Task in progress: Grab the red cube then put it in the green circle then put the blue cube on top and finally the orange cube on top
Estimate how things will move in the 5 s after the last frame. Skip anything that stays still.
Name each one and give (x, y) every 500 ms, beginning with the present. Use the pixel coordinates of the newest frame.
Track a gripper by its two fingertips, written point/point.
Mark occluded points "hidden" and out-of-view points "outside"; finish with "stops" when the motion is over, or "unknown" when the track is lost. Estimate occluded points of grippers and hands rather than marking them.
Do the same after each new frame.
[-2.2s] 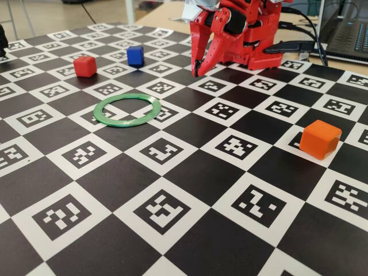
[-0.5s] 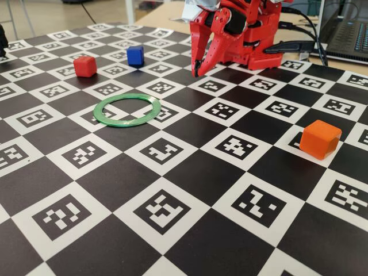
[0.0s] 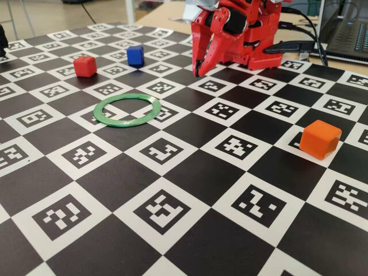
red robot gripper: (200, 75)/(195, 76) (191, 38)/(188, 38) outside outside outside outside (57, 48)/(97, 40) (58, 68)/(98, 58) (59, 76)/(98, 66) (59, 76)/(96, 66) (61, 78)/(94, 67)

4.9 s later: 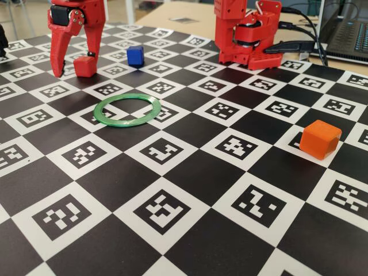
red cube: (85, 67) (85, 67) (85, 67) (85, 67) (87, 66) (89, 49) (91, 21) (103, 10) (110, 43) (119, 75) (125, 90)
red robot gripper: (59, 77)/(93, 67) (72, 82)/(97, 68) (72, 82)/(97, 68) (68, 81)/(94, 68) (76, 79)/(94, 68) (81, 61)/(97, 52) (81, 33)/(100, 25) (86, 22)/(116, 16) (94, 56)/(124, 49) (104, 89)/(131, 80) (110, 104)/(137, 94)

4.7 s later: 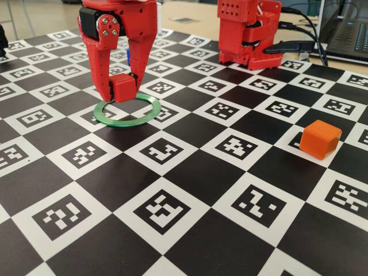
red cube: (123, 88) (126, 91) (130, 93) (130, 96) (128, 96) (128, 98) (129, 100) (128, 100) stops
red robot gripper: (108, 102)/(135, 93) (112, 105)/(138, 95) (116, 107)/(141, 97) (115, 110)/(141, 100) (113, 110)/(140, 101) (113, 112)/(140, 101) (115, 114)/(141, 103) (113, 115)/(141, 103) (108, 116)/(140, 103) (98, 117)/(140, 103) (84, 86)/(132, 77)

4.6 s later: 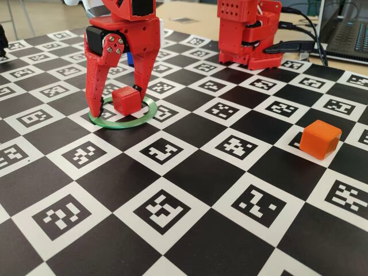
red robot gripper: (96, 117)/(140, 103) (81, 78)/(130, 70) (66, 39)/(121, 37) (61, 12)/(117, 13) (91, 29)/(135, 25) (105, 40)/(144, 34) (107, 46)/(145, 41) (110, 53)/(147, 47) (114, 60)/(149, 55) (112, 60)/(148, 55) (112, 60)/(152, 56)

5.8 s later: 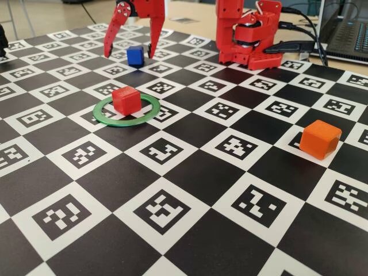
blue cube: (135, 56) (135, 56) (135, 56) (136, 56) (138, 56) (122, 32) (110, 12) (113, 19) (119, 33) (126, 46) (124, 56)
red robot gripper: (108, 57)/(151, 58) (106, 55)/(149, 59) (109, 55)/(148, 59) (125, 60)/(149, 60) (128, 60)/(149, 60) (112, 37)/(135, 37) (96, 20)/(123, 17) (98, 29)/(125, 24) (103, 44)/(131, 37) (109, 60)/(137, 50) (108, 69)/(136, 59)

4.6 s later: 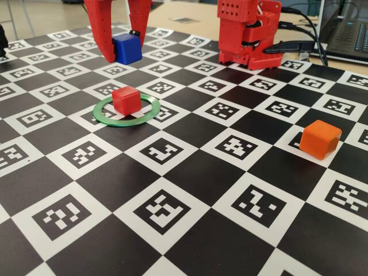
blue cube: (127, 49) (124, 58) (124, 67) (125, 72) (121, 65) (122, 70) (123, 74) (124, 76) (125, 78) stops
red robot gripper: (110, 63)/(138, 52) (108, 71)/(135, 61) (109, 79)/(136, 69) (109, 84)/(137, 74) (104, 76)/(133, 68) (105, 82)/(134, 73) (106, 86)/(135, 77) (108, 88)/(136, 78) (109, 90)/(137, 80) (109, 91)/(138, 82) (109, 92)/(138, 83)

